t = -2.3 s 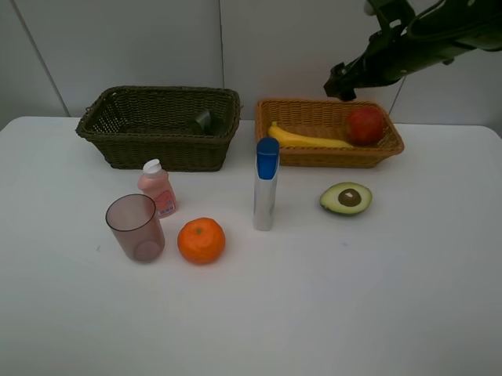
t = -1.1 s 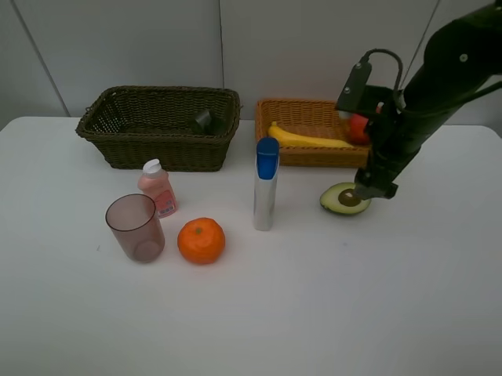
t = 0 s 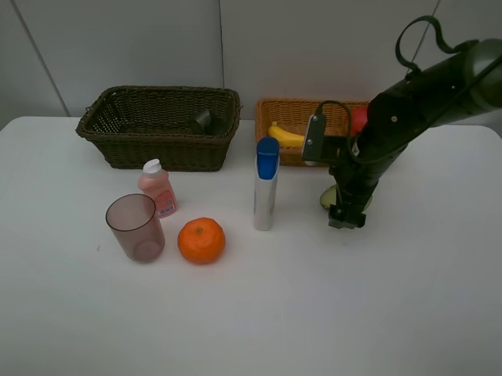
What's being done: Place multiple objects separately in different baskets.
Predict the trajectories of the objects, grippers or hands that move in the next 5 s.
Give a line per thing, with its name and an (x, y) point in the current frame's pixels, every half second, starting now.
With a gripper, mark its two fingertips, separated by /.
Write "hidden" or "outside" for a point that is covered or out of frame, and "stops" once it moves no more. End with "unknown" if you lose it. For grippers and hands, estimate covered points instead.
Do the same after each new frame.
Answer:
avocado half: (346, 198) (346, 198) (346, 198) (345, 199) (347, 204) (355, 205) (369, 193) (368, 146) (340, 118) (309, 95) (312, 111)
right gripper: (344, 226)/(348, 200) (352, 227)/(352, 200) (348, 227)/(351, 200) (350, 228)/(350, 203) (356, 231)/(353, 207) (366, 231)/(362, 208) (384, 221)/(378, 198) (384, 175)/(377, 153) (354, 149)/(349, 127) (322, 128)/(319, 105) (324, 142)/(321, 120)

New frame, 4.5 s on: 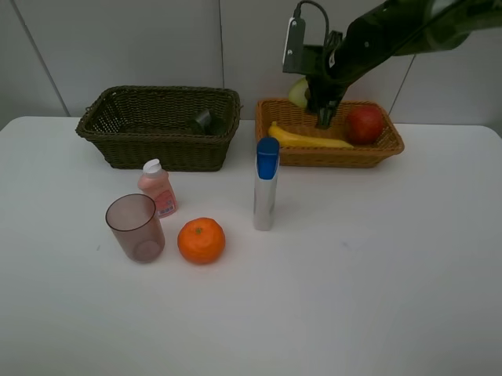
avocado half: (309, 94) (311, 112) (316, 110) (314, 119) (312, 123) (311, 126) stops
right gripper: (322, 127)/(318, 104) (324, 142)/(320, 120) (327, 142)/(324, 119) (328, 141)/(324, 121) (329, 134)/(322, 117) (329, 126)/(321, 112) (330, 117)/(320, 107) (337, 93)/(322, 88) (355, 66)/(376, 59) (377, 41)/(441, 29) (429, 57)/(482, 41)

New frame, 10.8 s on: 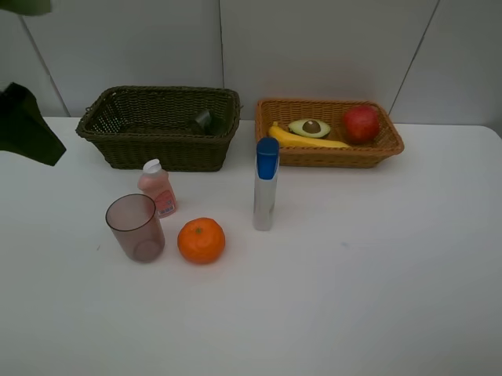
translucent pink cup: (136, 228) (136, 228) (136, 228) (136, 228) (136, 228) (135, 227) (132, 226) (131, 228) (120, 206) (102, 149) (84, 93)
left gripper: (60, 157)/(20, 145) (93, 184)/(47, 165) (114, 196)/(66, 178) (130, 209)/(86, 192) (137, 221)/(96, 205) (134, 224)/(101, 212) (120, 221)/(112, 218) (118, 223)/(110, 220) (107, 200)/(99, 197) (88, 143)/(80, 140) (69, 86)/(62, 83)

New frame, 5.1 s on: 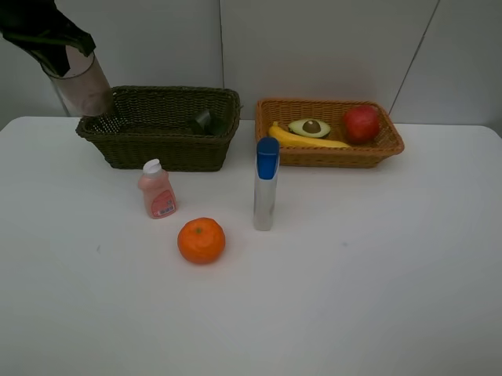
translucent pink cup: (80, 80) (119, 99) (130, 110) (131, 113) (135, 120) (138, 122) (143, 121) (152, 124) (158, 125) (160, 125) (162, 125)
left gripper: (64, 73)/(57, 70) (116, 94)/(109, 95) (130, 106)/(124, 108) (132, 109)/(123, 111) (137, 113)/(120, 115) (137, 111)/(114, 111) (133, 107)/(108, 100) (130, 103)/(97, 88) (134, 112)/(99, 93) (144, 135)/(116, 116) (155, 158)/(134, 140)

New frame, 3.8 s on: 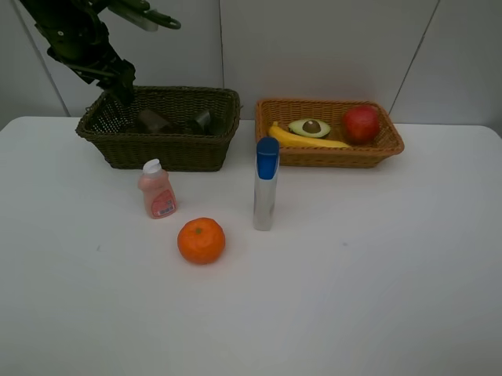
pink bottle with white cap: (158, 190) (158, 190) (158, 190) (158, 190) (158, 190) (158, 191) (160, 195) (159, 197) (149, 195) (138, 157) (128, 101)
left gripper: (129, 101)/(91, 81) (139, 124)/(108, 105) (150, 147)/(125, 128) (158, 176)/(139, 157) (164, 202)/(146, 182) (166, 213)/(150, 194) (162, 207)/(152, 196) (159, 207)/(151, 197) (149, 204)/(140, 194) (139, 168)/(131, 158) (131, 109)/(122, 101)

